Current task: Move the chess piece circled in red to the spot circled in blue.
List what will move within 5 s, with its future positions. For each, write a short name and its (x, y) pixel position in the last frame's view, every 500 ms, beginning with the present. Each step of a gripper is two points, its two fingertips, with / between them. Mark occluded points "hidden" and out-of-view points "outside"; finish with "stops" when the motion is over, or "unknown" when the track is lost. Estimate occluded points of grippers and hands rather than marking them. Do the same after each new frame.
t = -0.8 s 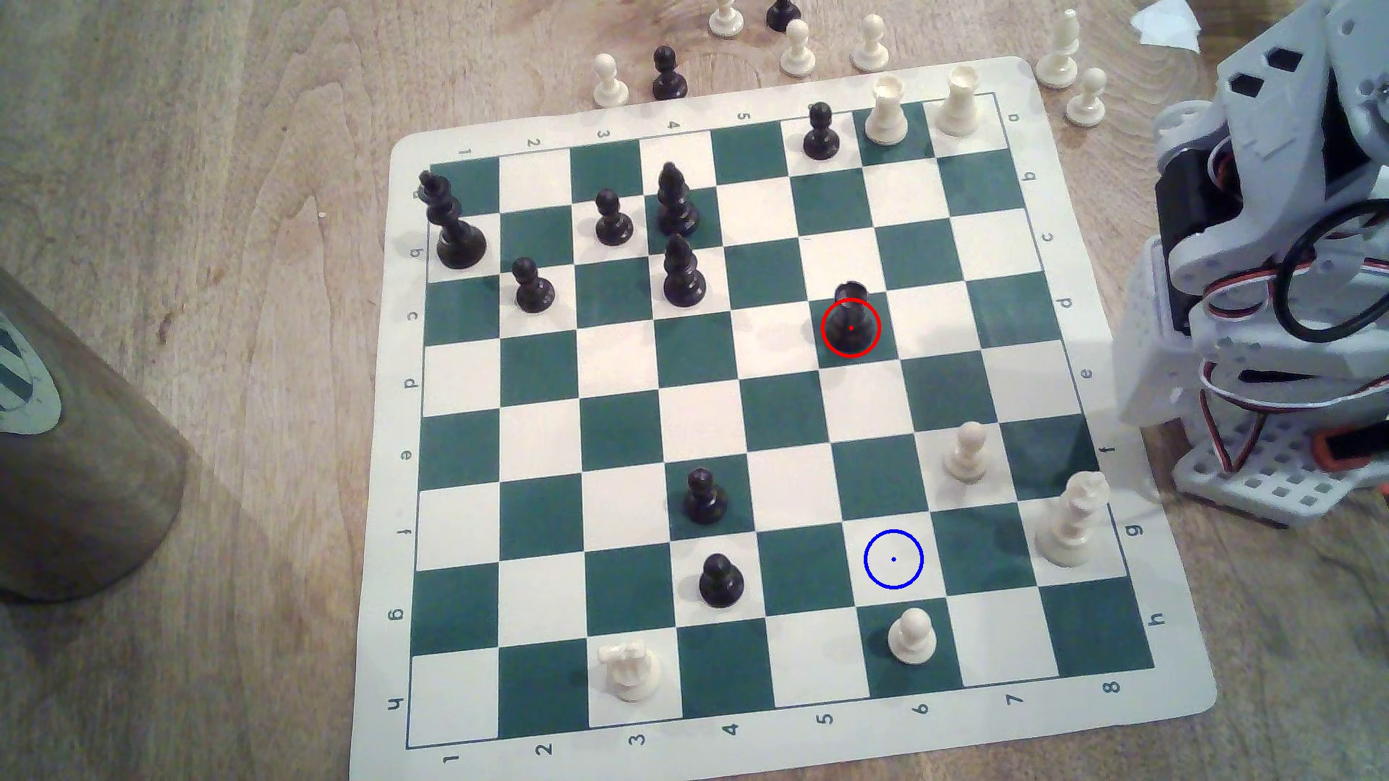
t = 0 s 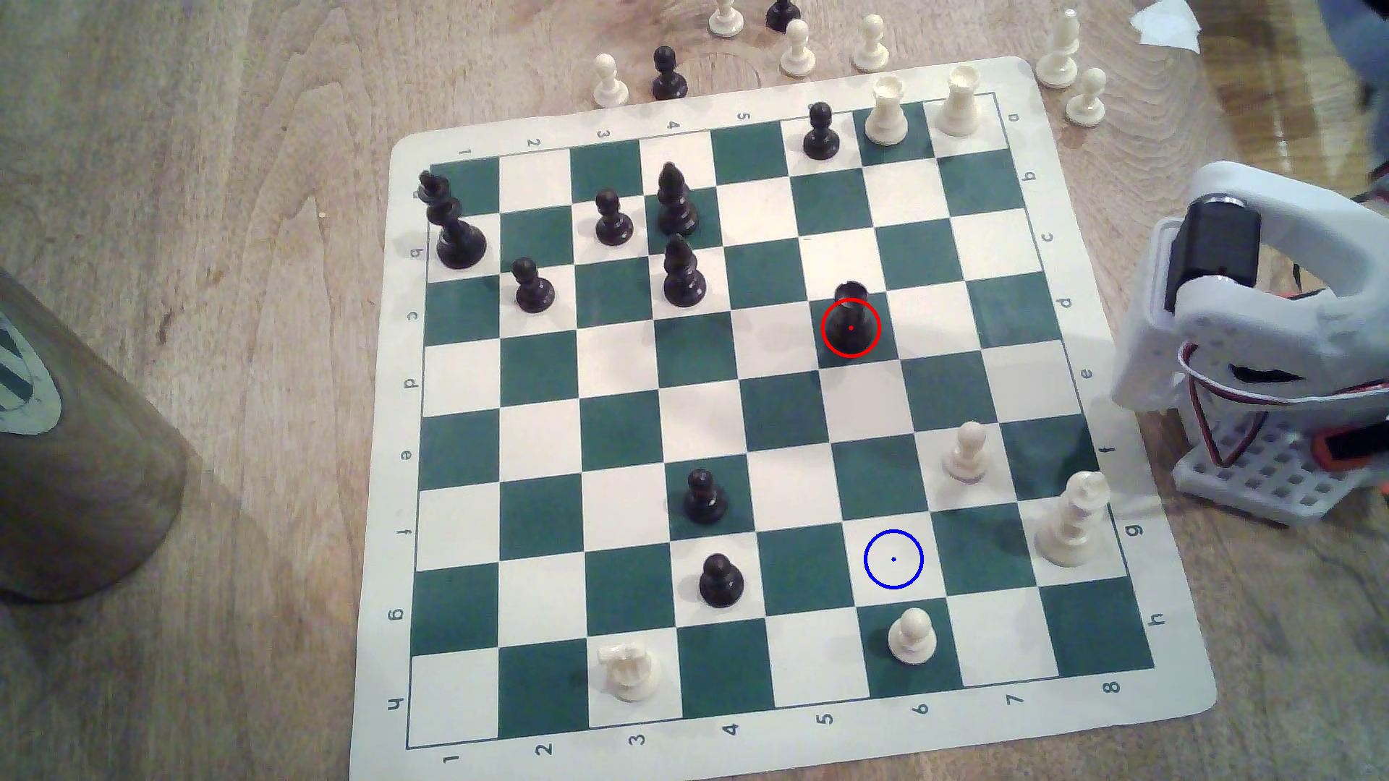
gripper: outside outside (936, 103)/(937, 100) (909, 219)/(927, 183) (935, 310)/(952, 270) (909, 343)/(924, 303) (872, 344)/(888, 305) (839, 327)/(856, 290) (821, 319)/(834, 294) (820, 317)/(826, 306) (823, 326)/(828, 315)

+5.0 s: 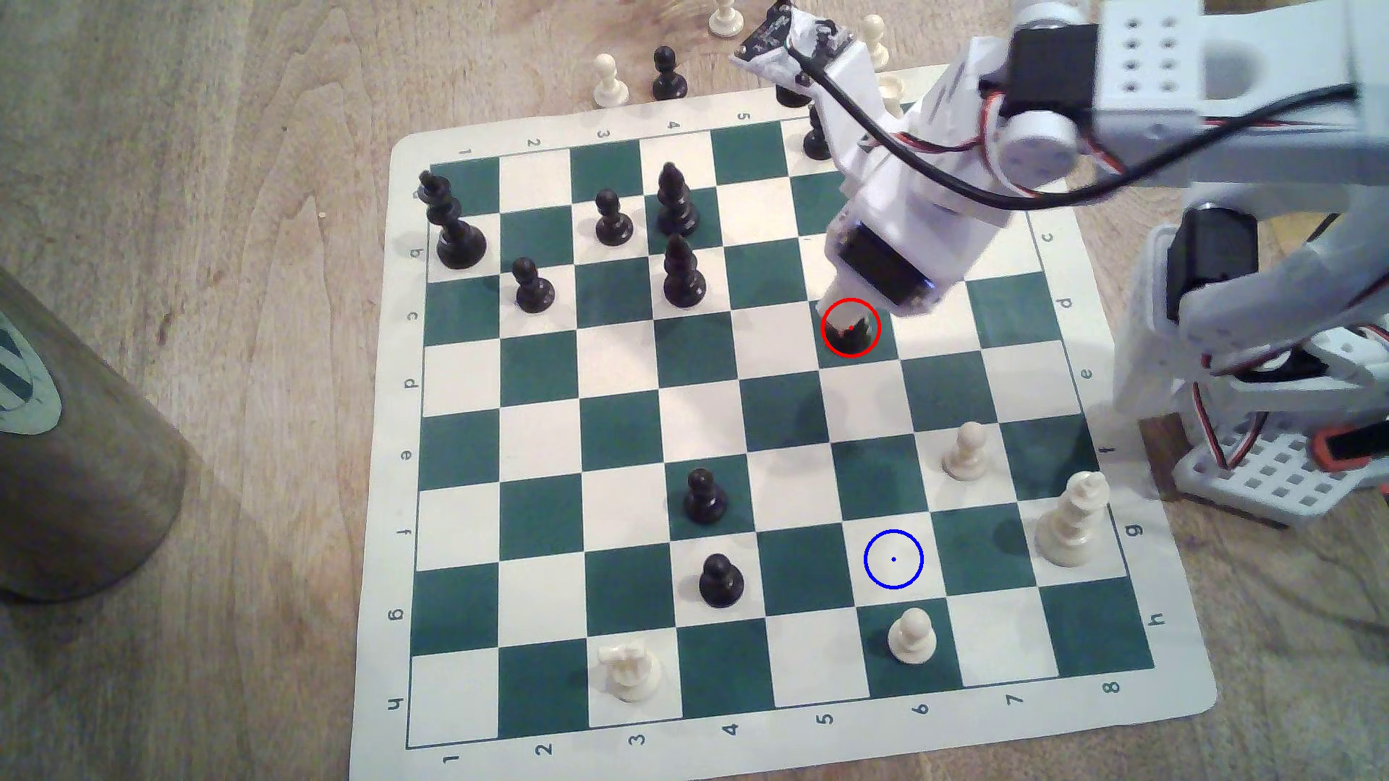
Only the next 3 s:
black rook: (849, 317) (879, 436) (899, 555) (899, 553) (920, 549) (901, 549) (899, 553)
gripper: (823, 326)/(828, 315) (867, 454)/(866, 439) (878, 579)/(874, 563) (882, 586)/(877, 570) (904, 574)/(900, 559) (878, 571)/(875, 556) (874, 575)/(871, 560)

